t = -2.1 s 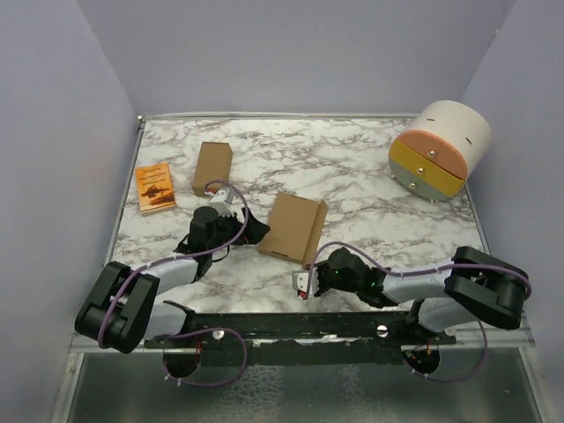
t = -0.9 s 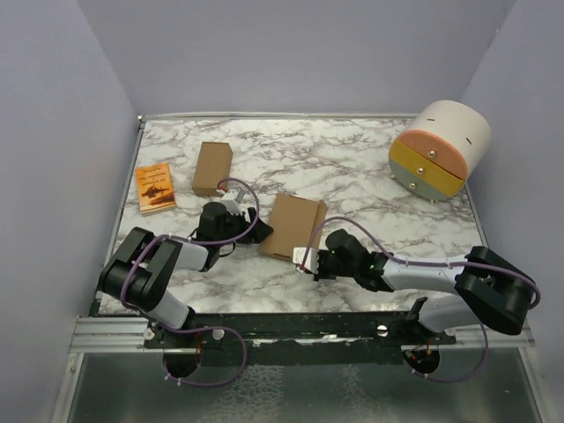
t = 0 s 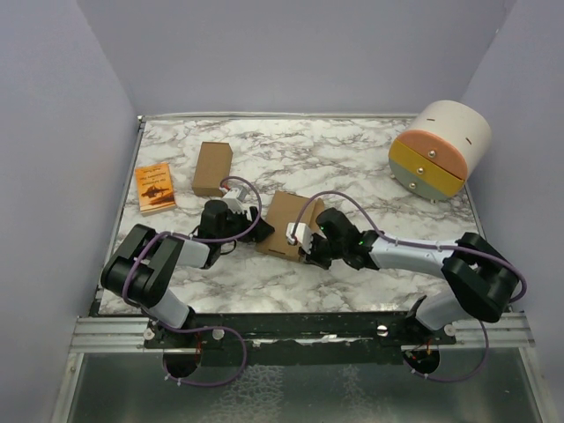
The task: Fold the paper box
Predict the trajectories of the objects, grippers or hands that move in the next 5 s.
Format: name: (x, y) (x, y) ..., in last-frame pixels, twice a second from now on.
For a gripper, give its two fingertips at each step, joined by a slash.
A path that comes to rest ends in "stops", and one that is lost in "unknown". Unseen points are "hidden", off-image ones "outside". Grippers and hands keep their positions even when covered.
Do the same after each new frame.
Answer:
robot's right gripper: (304, 262)/(304, 260) (300, 263)/(301, 261) (300, 262)/(300, 261) (300, 263)/(300, 261) (300, 262)/(300, 261) (299, 262)/(300, 260) (296, 263)/(297, 261) (294, 262)/(294, 261) (292, 262)/(293, 259) (292, 263)/(293, 256) (304, 254)/(304, 252)

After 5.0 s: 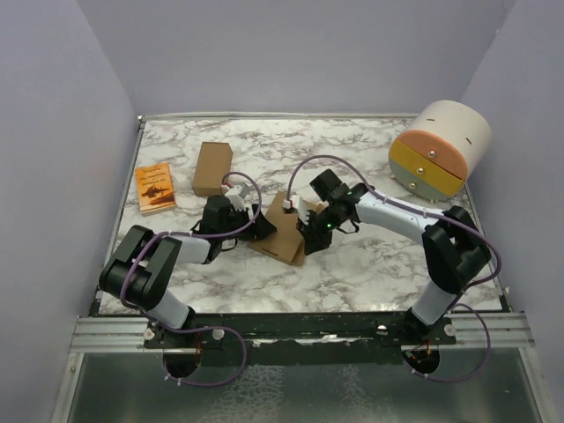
flat brown cardboard box: (285, 228) (285, 229) (286, 229) (288, 229) (291, 229) (294, 228) (298, 228) (300, 226) (300, 226) (303, 225) (307, 223)
robot's left gripper: (261, 227)/(276, 228) (256, 227)/(273, 228) (253, 233)/(271, 233) (258, 233)/(272, 233) (264, 233)/(277, 233) (268, 231)/(281, 232) (272, 230)/(284, 231) (271, 226)/(289, 228) (261, 213)/(268, 213) (265, 251)/(266, 251) (270, 236)/(270, 236)
robot's right gripper: (306, 253)/(306, 252) (313, 254)/(313, 253) (310, 270)/(311, 269) (306, 265)/(307, 266) (304, 264)/(305, 264) (305, 262)/(306, 262) (307, 261)/(308, 261) (310, 255)/(310, 255) (312, 221)/(314, 215) (318, 200)/(319, 199) (330, 196)/(331, 195)

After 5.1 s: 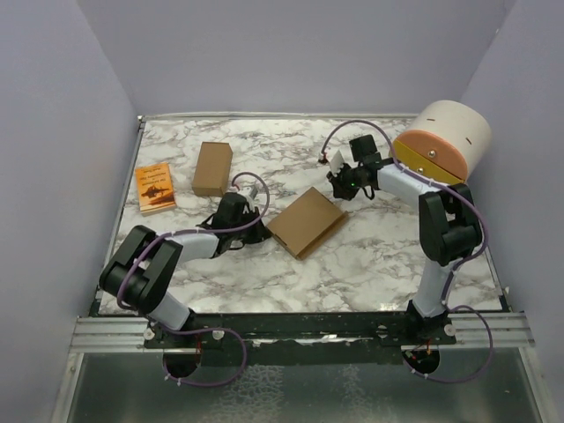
robot's left gripper: (269, 235)/(270, 235) (274, 205)/(275, 205) (295, 179)/(297, 179) (276, 179)/(287, 182) (290, 229)/(298, 244) (306, 244)/(311, 259) (313, 253)/(315, 264) (313, 255)/(315, 262) (313, 256)/(314, 261) (309, 251)/(313, 262) (309, 249)/(312, 262)
robot's right gripper: (333, 196)/(334, 195) (341, 215)/(342, 214) (331, 238)/(331, 236) (327, 241)/(322, 212) (331, 250)/(321, 219) (334, 237)/(330, 208) (331, 222)/(333, 198) (329, 218)/(336, 204) stops

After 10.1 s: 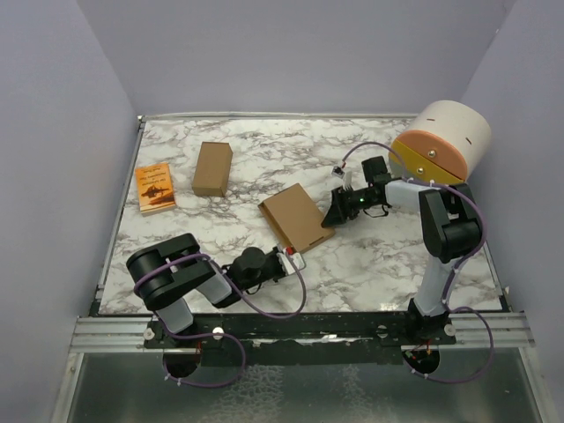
flat brown cardboard box: (296, 219) (296, 219) (295, 219) (294, 219) (294, 219) (296, 218) (297, 218) (298, 217) (298, 217) (314, 233) (324, 241)
robot's left gripper: (299, 257)/(299, 257) (298, 256)/(298, 256) (295, 257)/(295, 257) (293, 257)/(293, 257) (292, 254)/(292, 254) (299, 250)/(299, 250) (289, 237)/(298, 246) (256, 175)/(271, 177) (268, 185)/(272, 185) (271, 220)/(275, 221) (278, 237)/(283, 238)
robot's right gripper: (323, 224)/(328, 221) (323, 224)/(327, 222) (322, 224)/(327, 222) (322, 224)/(326, 222) (322, 224)/(326, 222) (323, 223)/(327, 221) (323, 222)/(329, 218) (330, 207)/(332, 203) (336, 206)/(337, 205) (316, 202)/(317, 200) (332, 216)/(331, 186)

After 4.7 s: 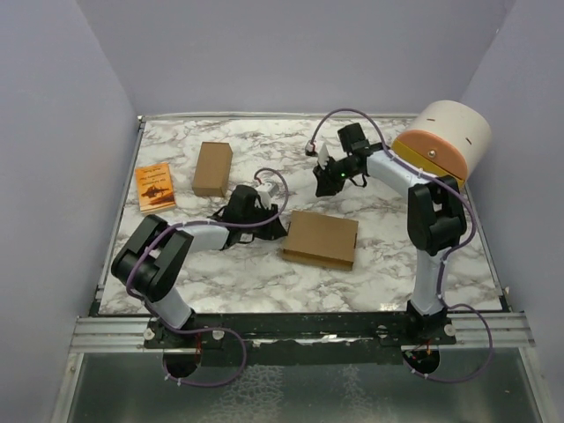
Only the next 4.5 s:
robot's left gripper: (282, 231)/(286, 232) (270, 233)/(277, 235) (256, 239)/(263, 239) (258, 249)/(267, 247) (268, 254)/(276, 251) (276, 258)/(285, 255) (286, 259)/(293, 258) (287, 260)/(291, 259) stops
robot's right gripper: (316, 195)/(318, 191) (347, 236)/(338, 204) (362, 272)/(351, 240) (358, 273)/(351, 245) (356, 268)/(352, 250) (355, 266)/(353, 254) stops

